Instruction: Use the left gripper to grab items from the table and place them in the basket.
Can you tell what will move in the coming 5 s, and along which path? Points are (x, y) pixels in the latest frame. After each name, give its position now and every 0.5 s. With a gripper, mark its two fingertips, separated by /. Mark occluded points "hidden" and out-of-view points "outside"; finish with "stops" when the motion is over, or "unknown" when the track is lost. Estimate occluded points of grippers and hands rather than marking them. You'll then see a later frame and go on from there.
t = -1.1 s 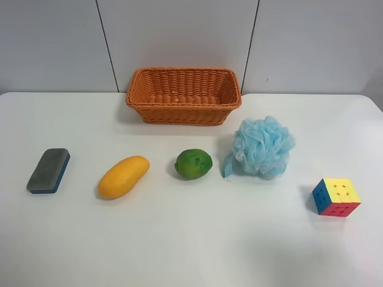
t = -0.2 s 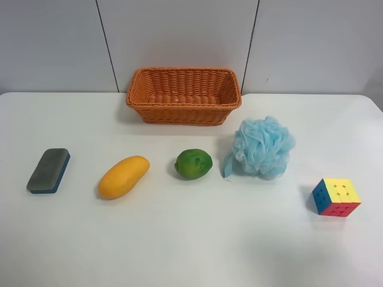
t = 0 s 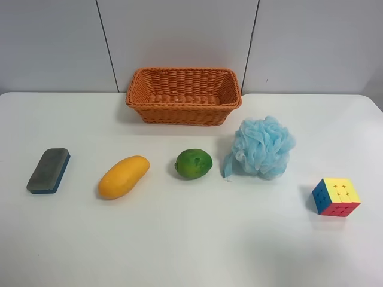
yellow mango: (123, 177) (123, 177) (123, 177) (123, 177) (124, 177) (124, 177) (128, 163) (135, 125) (143, 88) (152, 69) (162, 82)
black robot gripper: outside outside (49, 142)/(98, 166) (83, 161)/(127, 182) (96, 173)/(135, 191) (103, 180)/(133, 195) (110, 169)/(136, 182) (119, 131)/(146, 142) (127, 93)/(155, 103) (137, 74)/(164, 82) (148, 91)/(172, 97)

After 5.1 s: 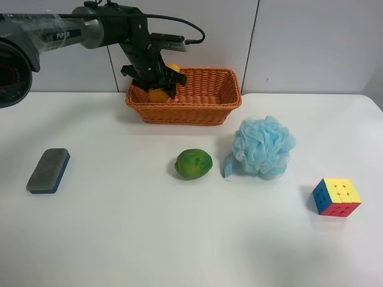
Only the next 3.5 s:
yellow mango: (163, 84) (167, 94) stops
black robot gripper: (150, 93)/(174, 99) (146, 96)/(180, 100) (125, 69)/(167, 75) (65, 74)/(115, 87) (23, 98)/(79, 114) outside outside outside

